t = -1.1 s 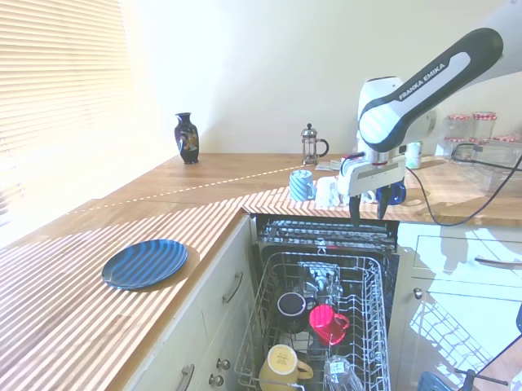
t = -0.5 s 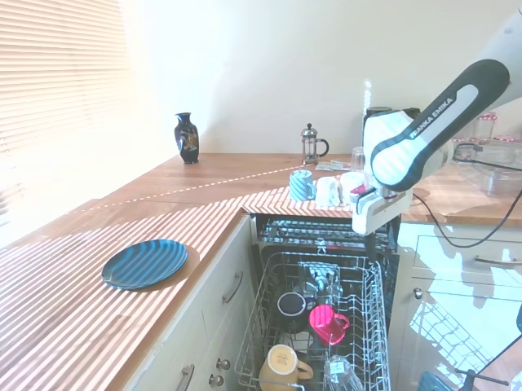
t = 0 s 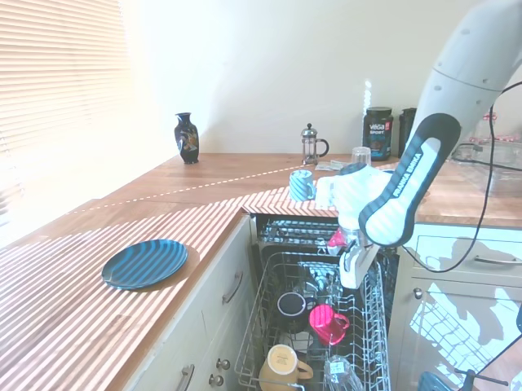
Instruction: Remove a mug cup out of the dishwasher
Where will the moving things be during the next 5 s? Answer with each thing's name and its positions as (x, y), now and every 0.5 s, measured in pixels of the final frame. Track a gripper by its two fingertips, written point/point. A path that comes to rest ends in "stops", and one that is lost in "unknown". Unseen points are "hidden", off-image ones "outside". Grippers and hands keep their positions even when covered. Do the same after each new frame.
red mug: (328, 324) (328, 324) (328, 324) (328, 324) (325, 325) (320, 323) (318, 322) (307, 298) (299, 256) (320, 199) (356, 178)
robot gripper: (360, 308)/(373, 286) (345, 323)/(348, 301) (346, 331)/(346, 310) (343, 328)/(341, 308) (340, 329)/(338, 311) (334, 326)/(335, 315) (335, 326)/(335, 317) (324, 304)/(325, 295) (314, 262)/(317, 255) (332, 209)/(338, 203) (365, 189)/(371, 185)

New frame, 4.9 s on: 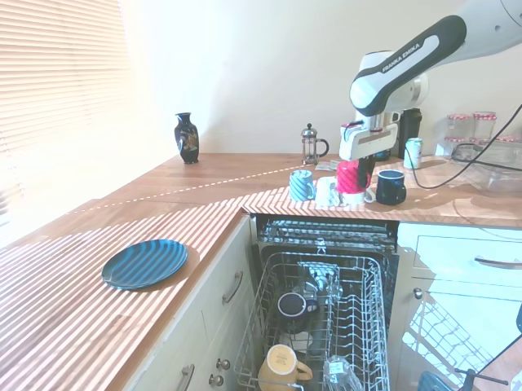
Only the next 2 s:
red mug: (352, 177) (369, 185) (351, 189) stops
robot gripper: (361, 188)/(368, 183) (378, 194)/(384, 190) (359, 197)/(365, 192) (355, 198)/(360, 193) (354, 199)/(360, 194)

